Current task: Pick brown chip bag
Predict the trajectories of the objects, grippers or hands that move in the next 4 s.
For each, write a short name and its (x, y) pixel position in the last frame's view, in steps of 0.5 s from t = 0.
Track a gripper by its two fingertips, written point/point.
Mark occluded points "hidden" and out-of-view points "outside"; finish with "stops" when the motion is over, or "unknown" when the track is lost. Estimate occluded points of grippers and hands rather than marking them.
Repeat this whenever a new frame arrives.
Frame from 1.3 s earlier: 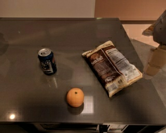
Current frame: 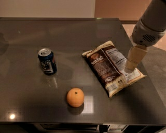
brown chip bag: (112, 68) (112, 68) (112, 68) (112, 68) (112, 68) (112, 68) (113, 65) (112, 57) (111, 49)
robot gripper: (128, 72)/(131, 38) (119, 68)/(125, 39) (111, 65)/(119, 40) (108, 63)/(115, 42) (105, 62)/(111, 43) (106, 58)/(109, 47) (108, 51)/(109, 47) (109, 43)/(110, 39) (109, 35)/(110, 31)

